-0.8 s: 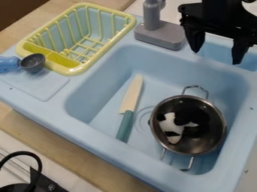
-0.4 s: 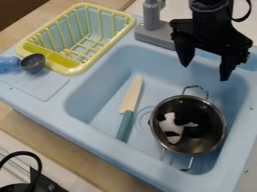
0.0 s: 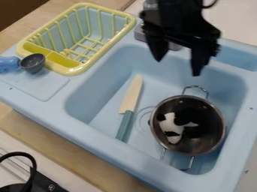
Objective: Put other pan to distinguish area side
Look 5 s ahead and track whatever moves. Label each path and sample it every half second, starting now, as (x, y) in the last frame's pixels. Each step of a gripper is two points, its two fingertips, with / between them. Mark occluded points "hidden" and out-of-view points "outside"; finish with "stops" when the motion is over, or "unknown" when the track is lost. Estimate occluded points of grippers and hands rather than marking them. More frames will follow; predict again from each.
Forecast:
steel pan with two handles: (188, 125) (188, 125) (188, 125) (188, 125) (188, 125) (186, 122) (178, 109) (170, 95) (162, 82) (144, 64) (125, 45)
black and white plush toy: (183, 124) (183, 124) (183, 124) (183, 124) (184, 125) (182, 122) (175, 109) (168, 96) (161, 82) (142, 62) (122, 42)
black robot gripper: (158, 61)/(196, 76) (136, 68)/(168, 84) (138, 80)/(164, 100) (142, 91)/(166, 111) (146, 102)/(168, 121) (157, 112)/(165, 117) (148, 101)/(155, 105) (139, 90)/(146, 93) (131, 79)/(136, 81) (113, 66)/(119, 66) (95, 52)/(101, 50)

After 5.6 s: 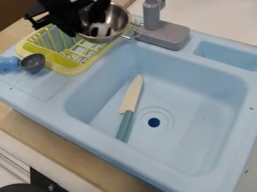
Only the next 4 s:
steel pan with two handles: (103, 23) (97, 25) (94, 26) (92, 29) (87, 31) stops
black and white plush toy: (99, 18) (94, 20) (92, 21) (90, 23) (86, 25) (85, 27) stops
black robot gripper: (73, 36)/(80, 32) (69, 37)/(76, 32) (66, 37)/(73, 33) (65, 40)/(72, 36) (59, 43)/(67, 38) (49, 45)/(70, 37) (45, 43)/(75, 34) (44, 28)/(78, 20) (65, 15)/(100, 10)

